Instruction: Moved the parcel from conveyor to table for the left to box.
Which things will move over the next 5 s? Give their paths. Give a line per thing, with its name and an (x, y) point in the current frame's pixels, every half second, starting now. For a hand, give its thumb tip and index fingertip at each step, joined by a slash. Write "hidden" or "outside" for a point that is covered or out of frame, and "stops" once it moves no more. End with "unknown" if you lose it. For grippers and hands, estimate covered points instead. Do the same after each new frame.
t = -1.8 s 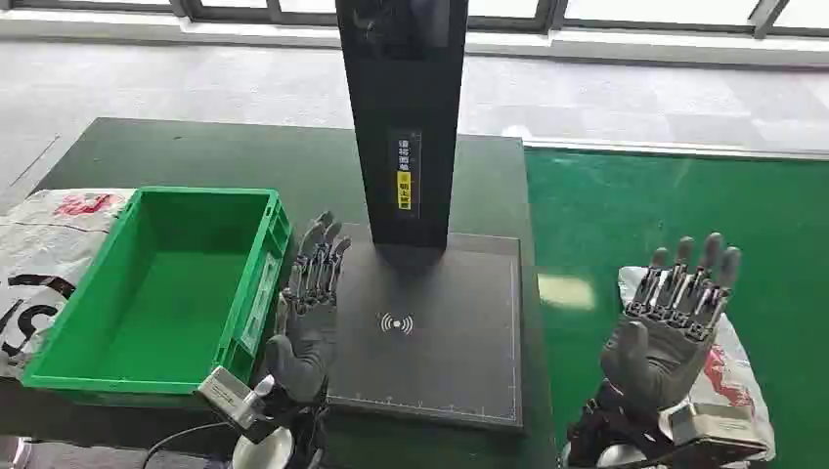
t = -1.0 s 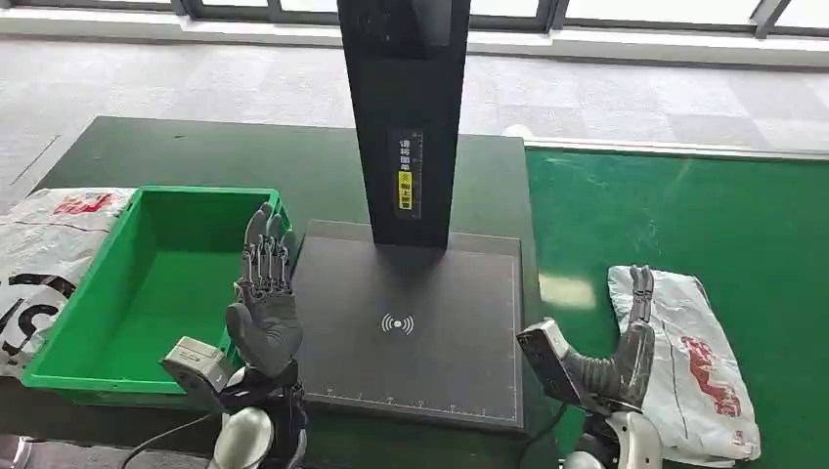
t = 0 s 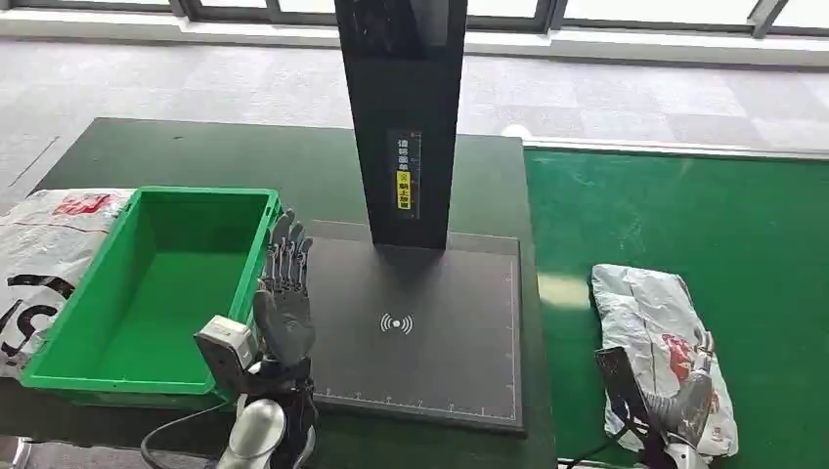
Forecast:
grey mailer bag with red print: (665, 361) (654, 360) (627, 352) (602, 345) (585, 337) (590, 288) (595, 239) (481, 252) (391, 274) (389, 296) (392, 319)
grey mailer bag with faded red print: hidden hidden hidden (826, 308) (825, 314) (823, 320) (822, 326) (819, 334) (816, 342) (813, 348) (810, 356)
left robot hand: (262, 293)/(298, 225) (268, 293)/(303, 228) (285, 288)/(318, 232) (299, 287)/(331, 236) (304, 296)/(335, 242) (304, 297)/(335, 243) (303, 299)/(334, 243) (222, 318)/(219, 225) (149, 335)/(118, 213) (148, 340)/(111, 214) (184, 338)/(135, 214)
right robot hand: (617, 363)/(707, 334) (648, 359)/(729, 342) (609, 361)/(666, 339) (579, 365)/(615, 343) (578, 366)/(614, 361) (572, 338)/(613, 326) (566, 310)/(613, 291) (480, 315)/(518, 288) (412, 323)/(445, 293) (404, 329)/(451, 279) (414, 337)/(471, 260)

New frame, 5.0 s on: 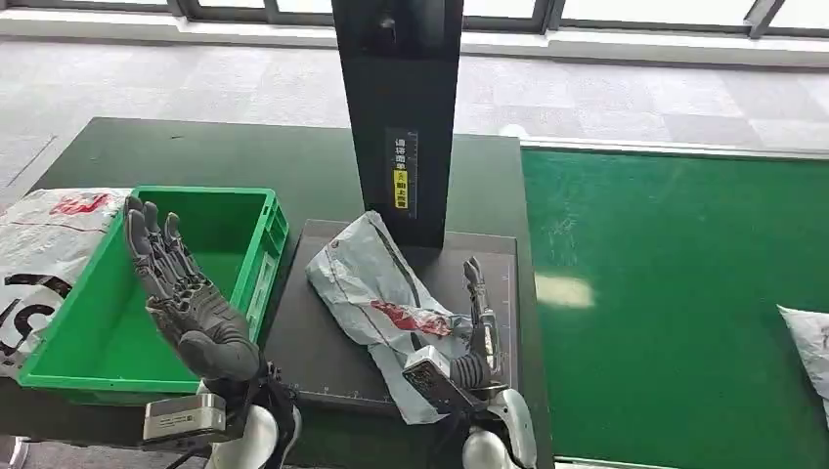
grey mailer bag with red print: (392, 319) (392, 319) (392, 319) (394, 320) (396, 321) (398, 323) (368, 308) (266, 264) (155, 234) (162, 236) (174, 234)
grey mailer bag with faded red print: (810, 356) (806, 365) (802, 373) (799, 376) (797, 379) (794, 382) (790, 384) (785, 385) (781, 386) (778, 387) (774, 387)
left robot hand: (184, 338)/(135, 214) (310, 311)/(259, 218) (417, 349)/(390, 264) (422, 359)/(405, 289) (427, 369)/(419, 314) (433, 380)/(434, 339) (418, 354)/(400, 319) (325, 301)/(279, 279) (226, 258)/(167, 247) (226, 236)/(174, 230) (223, 215)/(175, 217)
right robot hand: (414, 337)/(471, 260) (552, 343)/(565, 250) (610, 356)/(702, 257) (600, 350)/(706, 256) (590, 343)/(709, 255) (580, 337)/(712, 254) (577, 340)/(710, 257) (575, 343)/(707, 260) stops

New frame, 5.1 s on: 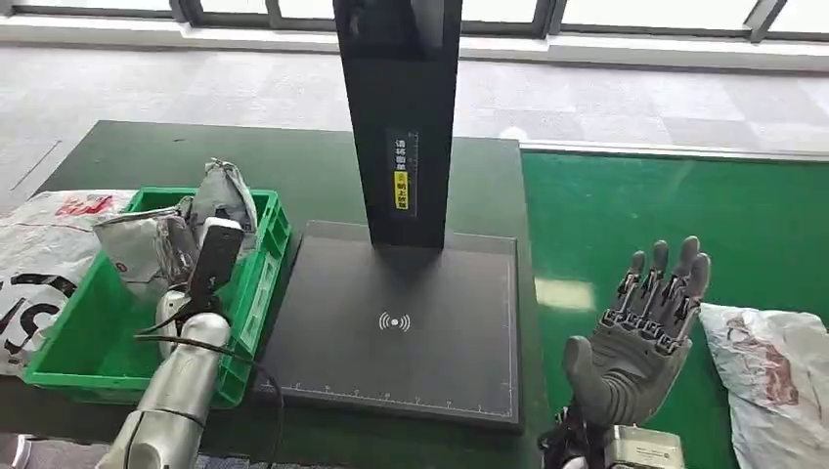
grey mailer bag with red print: (177, 233) (198, 251) (203, 257) (203, 257) (203, 257) (203, 257) (203, 257) (198, 260) stops
grey mailer bag with faded red print: (773, 387) (764, 387) (758, 386) (753, 386) (745, 385) (739, 385) (733, 385) (698, 379) (662, 373) (641, 357) (641, 327)
left robot hand: (222, 211)/(174, 215) (155, 211)/(79, 206) (80, 240)/(29, 224) (88, 275)/(48, 218) (123, 308)/(122, 212) (155, 315)/(172, 211) (185, 303)/(207, 212) (202, 294)/(220, 212) (218, 285)/(233, 211) stops
right robot hand: (575, 339)/(702, 255) (557, 324)/(676, 242) (545, 323)/(659, 241) (530, 308)/(626, 250) (590, 352)/(687, 316) (661, 385)/(749, 370) (738, 412)/(813, 417) (692, 391)/(758, 388) (647, 369)/(702, 359) (624, 351)/(674, 337) (636, 336)/(690, 323)

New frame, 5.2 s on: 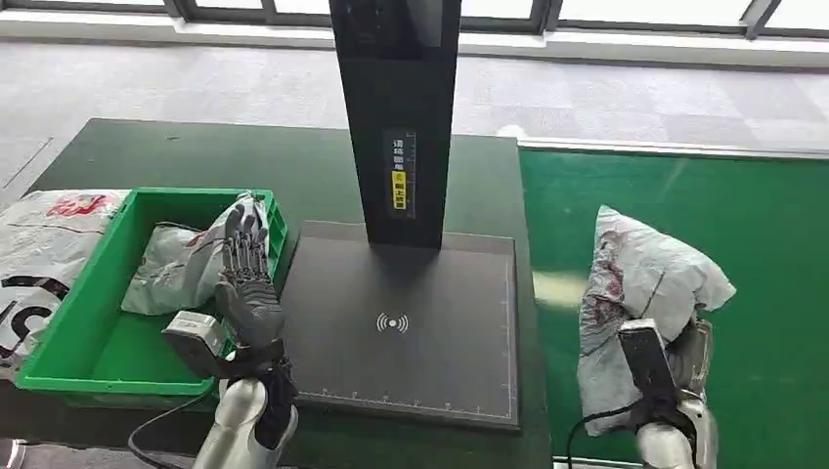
grey mailer bag with faded red print: (641, 315) (610, 286) (556, 271) (442, 303) (432, 315) (433, 318) (434, 320) (435, 320) (435, 320) (439, 319) (443, 318)
left robot hand: (222, 288)/(234, 215) (232, 289)/(244, 216) (243, 290)/(256, 215) (258, 287)/(277, 208) (264, 281)/(286, 200) (274, 281)/(300, 202) (285, 281)/(313, 203) (281, 286)/(306, 202) (347, 312)/(339, 209) (397, 340)/(400, 248) (432, 361)/(446, 286)
right robot hand: (641, 330)/(696, 317) (607, 312)/(665, 296) (555, 300)/(613, 278) (456, 315)/(495, 278) (440, 323)/(482, 282) (438, 323)/(490, 266) (437, 324)/(499, 250) (530, 347)/(547, 269) (721, 407)/(734, 286) (759, 392)/(801, 293) (754, 367)/(814, 290)

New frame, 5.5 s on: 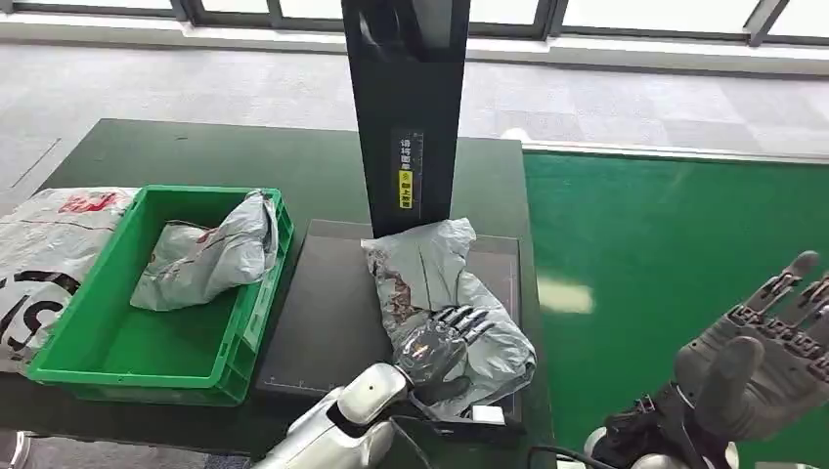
grey mailer bag with red print: (206, 257) (206, 257) (205, 257) (204, 257) (203, 257) (201, 255) (195, 252) (190, 249) stops
grey mailer bag with faded red print: (447, 317) (438, 321) (413, 309) (378, 286) (332, 277) (241, 264) (126, 240) (108, 229) (102, 220) (96, 211) (93, 207)
white mailer bag with red print: hidden hidden hidden (820, 378) (816, 380) (812, 382) (808, 384) (804, 385) (801, 385) (797, 386) (793, 386)
left robot hand: (466, 382)/(492, 324) (463, 377)/(474, 335) (433, 352)/(430, 317) (385, 313)/(368, 278) (335, 298)/(308, 266) (217, 289)/(179, 265) (70, 277)/(22, 260) (55, 271)/(7, 249) (58, 260)/(8, 240) (61, 250)/(10, 230) (62, 246)/(10, 227)
right robot hand: (749, 341)/(827, 288) (747, 341)/(827, 289) (744, 343)/(827, 294) (739, 348)/(827, 299) (736, 341)/(827, 293) (728, 335)/(827, 285) (715, 335)/(827, 283) (709, 335)/(827, 281) (704, 337)/(827, 276) (699, 339)/(827, 271) (697, 339)/(827, 269)

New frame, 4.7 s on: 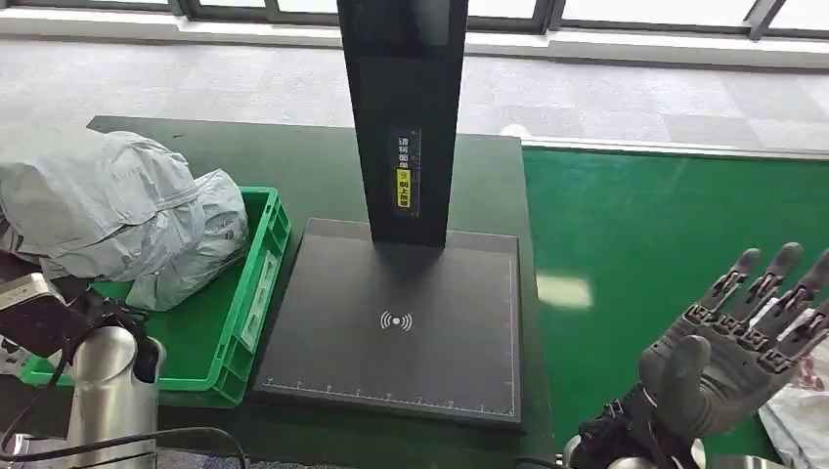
grey mailer bag with faded red print: (93, 207) (98, 209) (163, 233) (188, 243) (188, 245) (176, 257) (148, 279) (128, 302) (185, 307) hidden hidden
white mailer bag with red print: (795, 386) (791, 386) (786, 389) (781, 390) (775, 391) (771, 391) (767, 391) (762, 391) (756, 391) (746, 389) (740, 387)
left robot hand: (62, 246)/(10, 227) (69, 247)/(17, 227) (168, 260)/(116, 233) (206, 266)/(154, 237) (199, 262)/(132, 225) (159, 267)/(60, 244) (110, 291)/(3, 282) (91, 319)/(6, 294) (123, 293)/(20, 242) outside outside
right robot hand: (697, 339)/(827, 269) (695, 339)/(827, 269) (674, 334)/(821, 269) (664, 332)/(817, 267) (663, 332)/(816, 267) (661, 333)/(813, 268) (658, 334)/(809, 269) (657, 334)/(808, 269) (658, 334)/(808, 269) (648, 331)/(790, 264) (640, 328)/(776, 260)

